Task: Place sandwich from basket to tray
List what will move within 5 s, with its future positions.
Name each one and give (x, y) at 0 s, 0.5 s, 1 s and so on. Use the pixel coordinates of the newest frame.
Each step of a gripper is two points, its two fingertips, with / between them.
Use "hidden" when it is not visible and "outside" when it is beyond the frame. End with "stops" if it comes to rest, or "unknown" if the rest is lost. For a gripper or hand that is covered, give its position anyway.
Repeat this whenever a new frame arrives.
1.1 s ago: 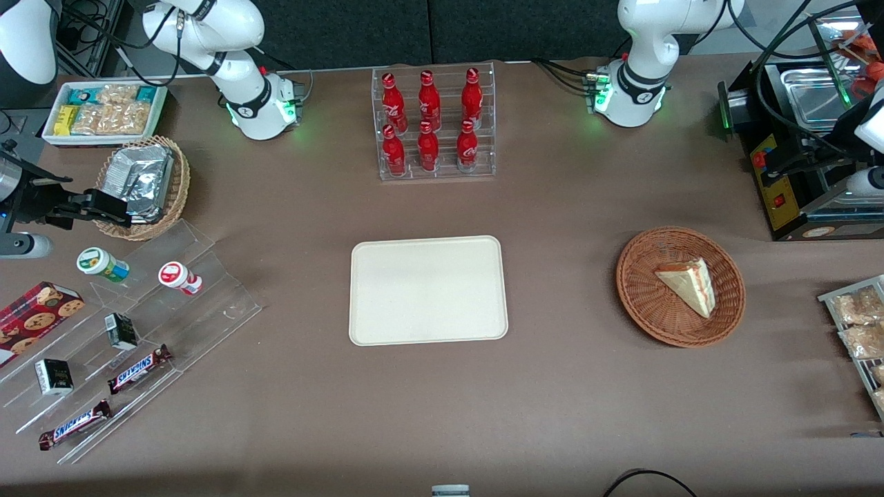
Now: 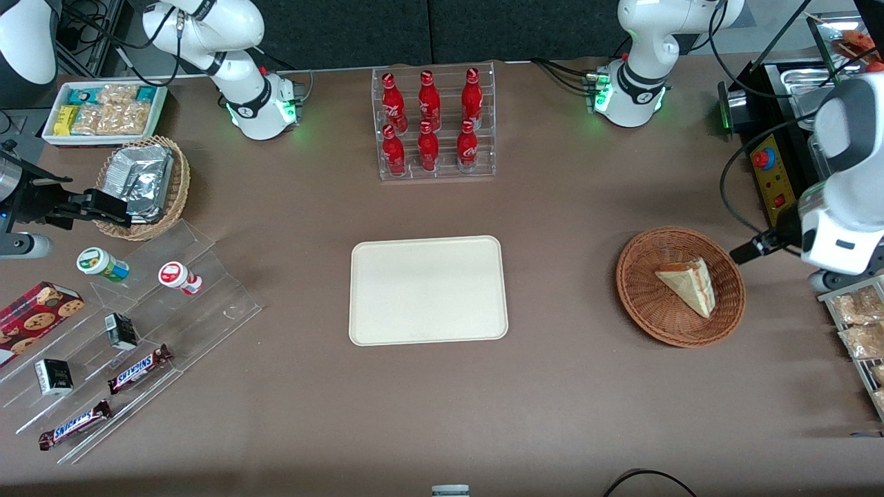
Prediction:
triangular sandwich: (689, 286) (689, 286) (689, 286) (689, 286) (689, 286) (687, 279) (676, 269) (603, 267) (514, 277) (470, 278) (465, 281)
gripper: (735, 257)/(777, 236) (710, 279)/(736, 253) (697, 280)/(719, 254) (693, 285)/(714, 259) (684, 288)/(704, 264) (683, 282)/(693, 271) (677, 262)/(691, 251) (594, 249)/(612, 242) (499, 251)/(517, 248) (458, 255)/(474, 255) (452, 270)/(469, 268)

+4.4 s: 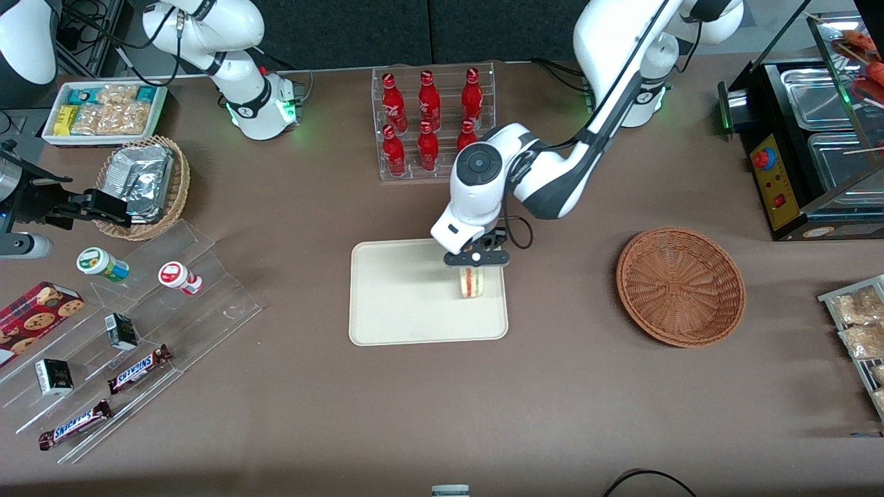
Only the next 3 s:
gripper: (463, 252)/(481, 252) (454, 267)/(470, 265) (449, 273)/(468, 271) (446, 273)/(485, 268) (535, 248)/(581, 232) (664, 186)/(720, 175) (752, 151)/(813, 148)

